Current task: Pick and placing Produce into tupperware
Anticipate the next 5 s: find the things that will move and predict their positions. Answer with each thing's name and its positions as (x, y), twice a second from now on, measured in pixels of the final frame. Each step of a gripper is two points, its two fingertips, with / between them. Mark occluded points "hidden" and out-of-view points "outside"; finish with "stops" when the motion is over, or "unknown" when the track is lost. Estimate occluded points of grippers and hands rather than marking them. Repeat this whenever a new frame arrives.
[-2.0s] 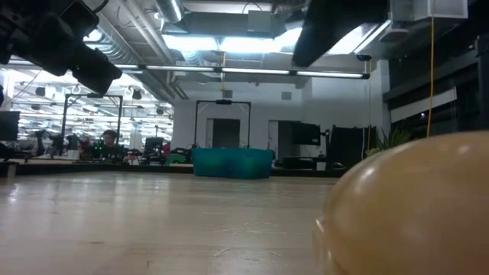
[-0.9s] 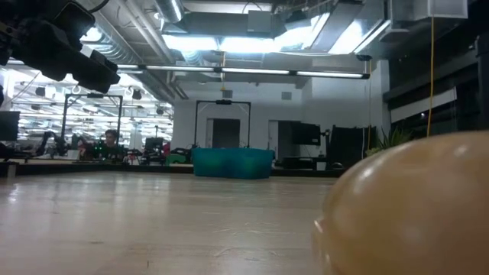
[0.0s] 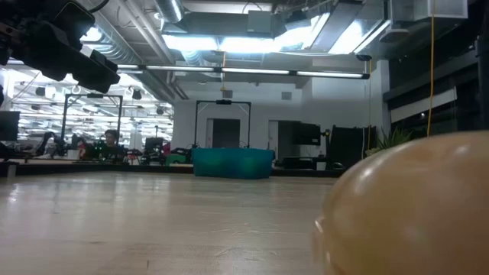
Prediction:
tan plastic onion: (451, 225) (451, 225) (451, 225) (451, 225) (447, 219) (428, 190) (409, 161) (358, 115) (273, 81) (230, 82) (220, 40)
robot's right gripper: outside outside outside outside outside outside outside (251, 152)/(366, 184) (208, 94)/(290, 126) (200, 102)/(251, 116) (197, 48)/(233, 58)

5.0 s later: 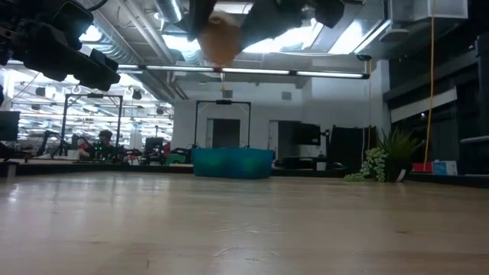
tan plastic onion: (220, 40) (235, 34) (237, 35) (237, 40) (223, 58) (210, 76) (204, 92) (207, 106) (214, 119) (226, 120) (235, 118)
robot's left gripper: (118, 81)/(99, 73) (118, 81)/(99, 73) (118, 81)/(99, 73) (118, 80)/(99, 74) (114, 89)/(94, 84) (114, 89)/(93, 84) (112, 92)/(91, 88) (110, 96)/(89, 92) stops
robot's right gripper: (197, 48)/(233, 58) (215, 37)/(247, 44) (222, 48)/(249, 50) (225, 46)/(251, 46) (222, 65)/(245, 64) (225, 84)/(244, 81) (178, 89)/(195, 90) (184, 104)/(199, 105) (203, 120)/(215, 121) (217, 127)/(226, 127) (227, 117)/(234, 118)

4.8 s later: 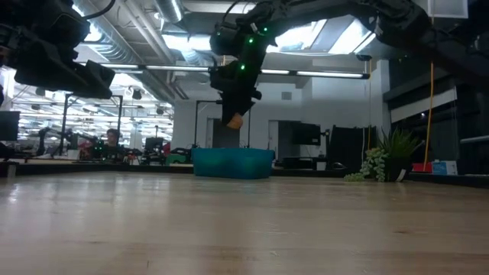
tan plastic onion: (234, 120) (236, 115) (228, 118) (225, 138) (222, 141) hidden hidden hidden hidden hidden hidden
robot's left gripper: (109, 97)/(89, 92) (114, 98)/(95, 94) (114, 98)/(95, 94) (113, 100)/(95, 95) (113, 100)/(95, 95) (114, 100)/(95, 95) (118, 92)/(101, 86) (121, 93)/(104, 89) (140, 71)/(134, 69) (126, 51)/(124, 47) (125, 51)/(122, 44)
robot's right gripper: (225, 125)/(233, 125) (228, 117)/(235, 118) (220, 117)/(227, 120) (217, 136)/(224, 139) (215, 139)/(222, 142) (212, 137)/(223, 141) (214, 135)/(228, 141) (210, 133)/(224, 140) (210, 124)/(223, 131) (222, 60)/(232, 69) (250, 30)/(258, 44)

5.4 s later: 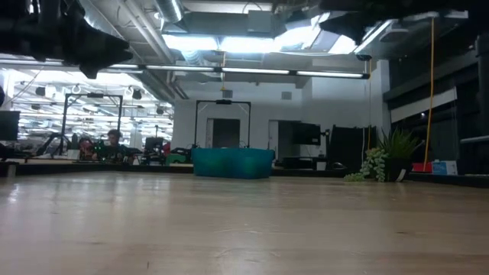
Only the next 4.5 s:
robot's right gripper: (311, 8)/(311, 27) (381, 9)/(369, 31) (416, 6)/(387, 31) (412, 26)/(383, 46) (378, 64)/(369, 77) (377, 68)/(369, 80) (377, 76)/(369, 88) (387, 67)/(373, 80) stops

